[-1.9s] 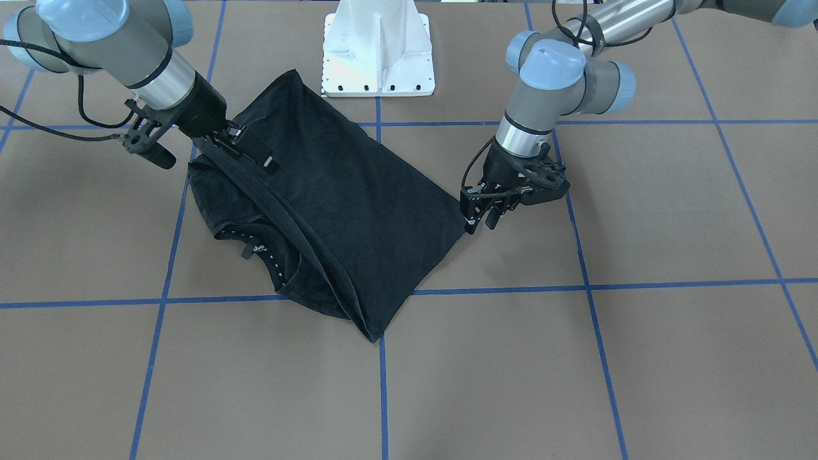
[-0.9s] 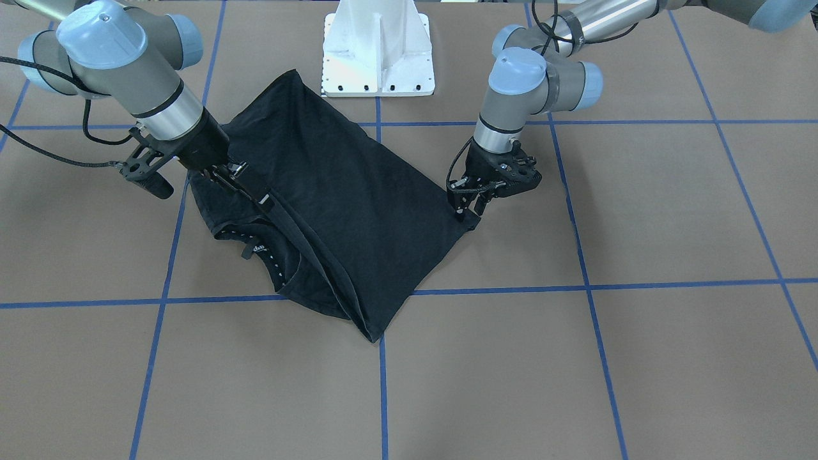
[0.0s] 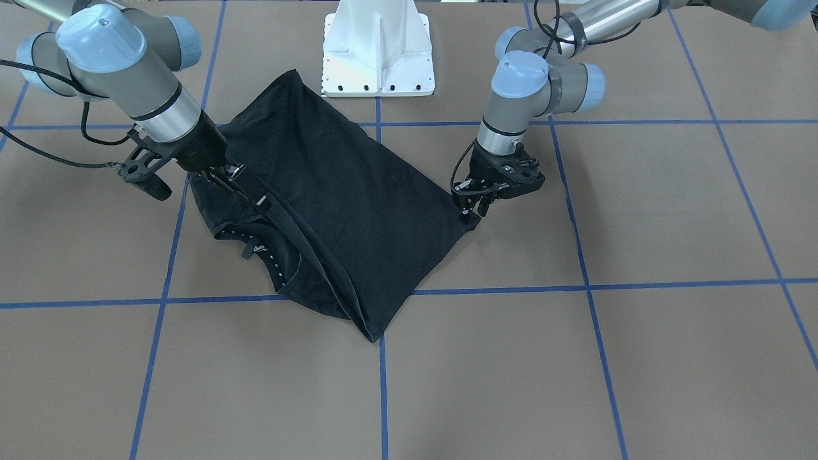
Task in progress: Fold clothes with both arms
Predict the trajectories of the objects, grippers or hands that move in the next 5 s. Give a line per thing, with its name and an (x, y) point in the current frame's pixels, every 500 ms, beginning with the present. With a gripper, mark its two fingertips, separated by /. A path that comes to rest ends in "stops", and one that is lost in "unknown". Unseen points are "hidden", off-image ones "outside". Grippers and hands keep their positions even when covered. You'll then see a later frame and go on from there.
black T-shirt: (325, 204) (325, 204) (325, 204) (337, 215) (355, 230) (365, 251) (372, 274) (376, 289) stops
robot's left gripper: (479, 215)/(463, 220) (476, 217)/(467, 220) (471, 218)/(471, 218) (475, 220)/(475, 220) (497, 254)/(497, 254) (487, 359)/(487, 359) (488, 416)/(487, 416) (545, 401)/(504, 405) (590, 351)/(541, 346) (630, 314)/(581, 305) (634, 310)/(585, 302)
robot's right gripper: (267, 210)/(235, 195) (268, 210)/(236, 194) (268, 210)/(236, 194) (268, 210)/(236, 194) (265, 210)/(233, 195) (262, 211)/(231, 195) (260, 215)/(229, 199) (302, 210)/(266, 195) (351, 165)/(310, 163) (345, 146)/(316, 150) (344, 149)/(331, 151)

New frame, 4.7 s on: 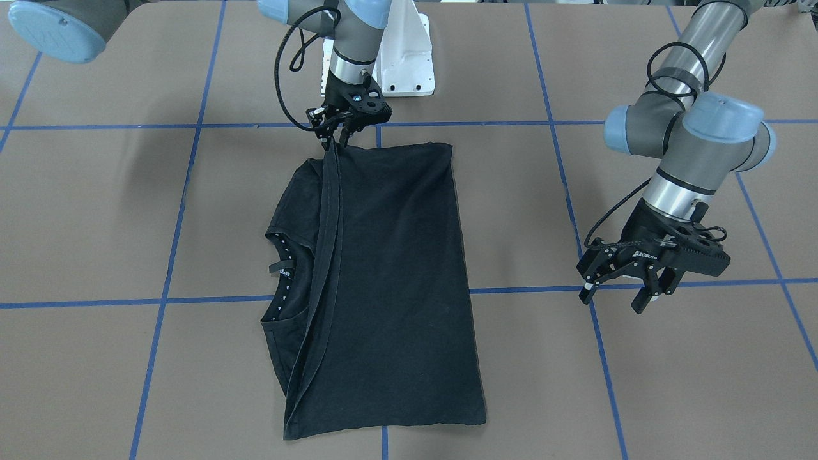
robot's right gripper: (342, 147)/(326, 150) (343, 150)/(331, 152) (339, 150)/(329, 152) (329, 152)/(329, 152) (306, 149)/(306, 149) (312, 151)/(308, 150) (311, 152)/(297, 150) (321, 160)/(288, 146) (321, 172)/(291, 154) (322, 174)/(294, 157) (320, 175)/(300, 163)

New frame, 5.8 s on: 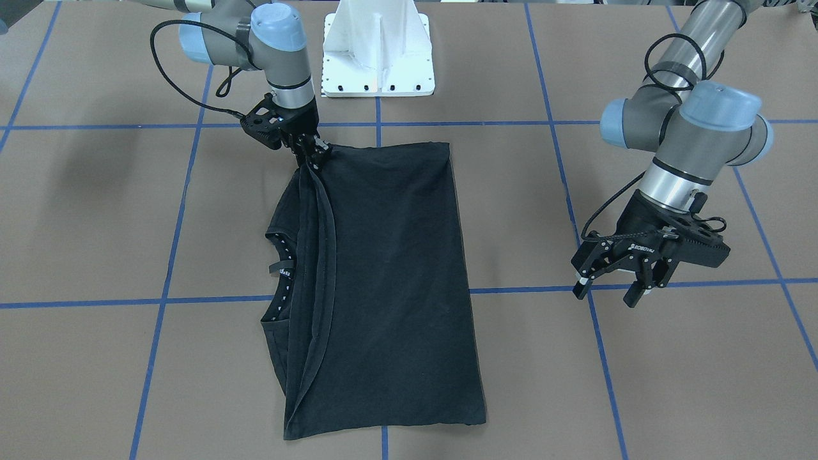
robot's left gripper: (625, 305)/(578, 297) (625, 304)/(578, 296) (619, 299)/(574, 292) (613, 293)/(569, 287) (605, 288)/(563, 283) (532, 234)/(501, 228) (496, 173)/(472, 169) (483, 150)/(462, 148) (450, 148)/(432, 148) (447, 152)/(431, 153) (442, 148)/(430, 149)
robot's right gripper: (317, 175)/(303, 167) (311, 172)/(310, 171) (311, 170)/(310, 169) (311, 168)/(309, 168) (313, 166)/(312, 166) (311, 163)/(310, 162) (308, 160)/(307, 160) stops

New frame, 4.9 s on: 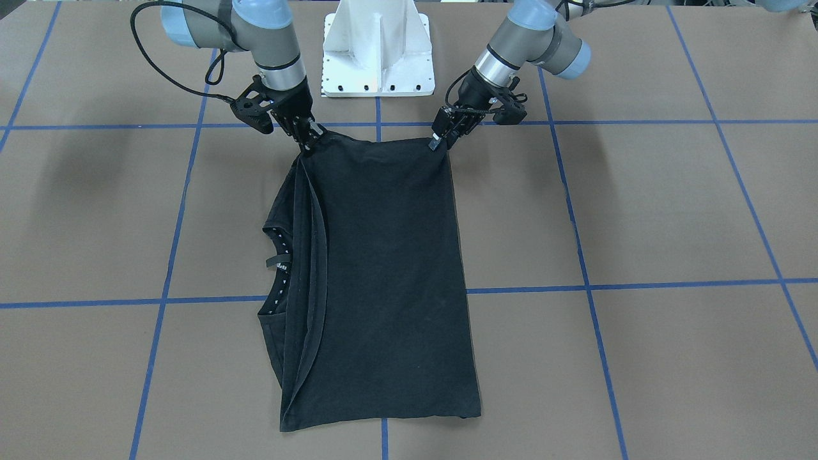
black T-shirt: (373, 281) (373, 280) (372, 267) (370, 252) (371, 248) (375, 272) (379, 296) (377, 311) (370, 313) stops
robot's left gripper: (443, 148)/(430, 149) (434, 146)/(433, 146) (426, 116)/(426, 116) (422, 93)/(421, 93) (427, 107)/(426, 107) (443, 181)/(442, 182) (471, 267)/(470, 267) (503, 348)/(496, 351) (537, 367)/(500, 381) (558, 355)/(517, 363) (636, 333)/(593, 329)
robot's right gripper: (309, 156)/(308, 156) (309, 156)/(308, 156) (302, 146)/(302, 145) (293, 127)/(292, 126) (286, 139)/(285, 138) (283, 205)/(282, 204) (287, 280)/(286, 279) (297, 370)/(293, 366) (301, 419)/(266, 399) (320, 377)/(274, 356) (360, 325)/(346, 321)

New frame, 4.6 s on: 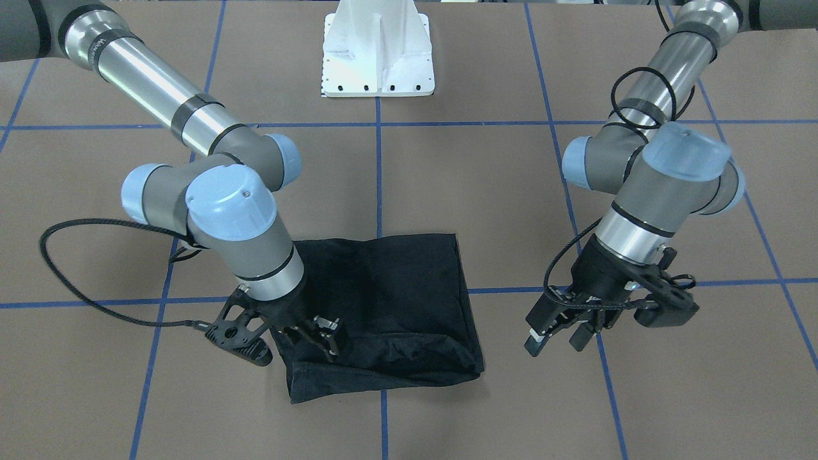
robot's left gripper: (571, 349)/(529, 354) (648, 328)/(605, 324) (664, 320)/(621, 315) (670, 319)/(628, 314) (676, 310)/(634, 305) (679, 301)/(638, 295) (690, 293)/(647, 285) (736, 280)/(685, 265) outside/(769, 241) outside outside
robot's right gripper: (333, 362)/(291, 343) (361, 322)/(356, 320) (394, 315)/(394, 315) (411, 339)/(411, 339) (397, 384)/(397, 384) (422, 396)/(422, 396) (349, 363)/(349, 363) (184, 326)/(184, 326) outside outside outside

